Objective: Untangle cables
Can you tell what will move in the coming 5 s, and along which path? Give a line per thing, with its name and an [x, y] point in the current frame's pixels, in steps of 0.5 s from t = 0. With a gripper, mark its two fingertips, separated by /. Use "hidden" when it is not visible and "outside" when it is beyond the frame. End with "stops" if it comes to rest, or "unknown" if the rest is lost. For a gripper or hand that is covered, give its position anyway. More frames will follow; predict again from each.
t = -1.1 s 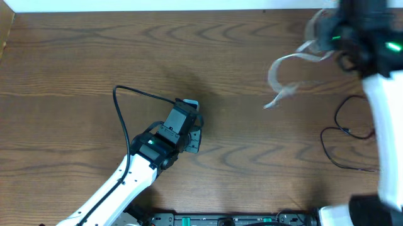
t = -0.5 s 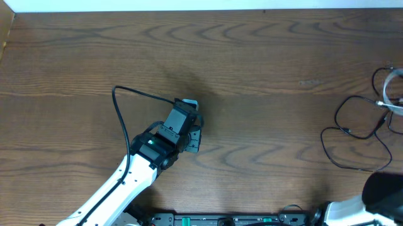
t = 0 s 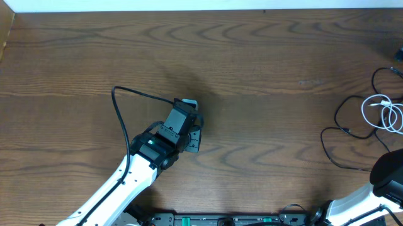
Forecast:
robot's left gripper: [185, 129]/[198, 131] [191, 111]/[208, 113] [156, 123]/[174, 117] [143, 165]/[161, 157] [134, 157]/[162, 154] [128, 156]/[161, 157] stops
robot's right gripper: outside [348, 40]/[375, 55] [284, 80]/[315, 80] [284, 118]/[315, 120] [295, 123]/[329, 122] [302, 130]/[338, 130] [301, 136]/[337, 136] [308, 124]/[347, 124] [311, 125]/[351, 123] [307, 120]/[346, 118] [308, 124]/[345, 126]

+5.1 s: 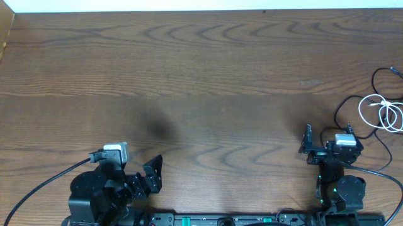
robot's left gripper: [128, 156]/[161, 157] [128, 156]/[161, 157] [128, 156]/[161, 157] [128, 156]/[161, 157] [118, 138]/[153, 141] [120, 119]/[155, 123] [124, 124]/[157, 129] [124, 124]/[157, 129] [129, 124]/[162, 131] stops

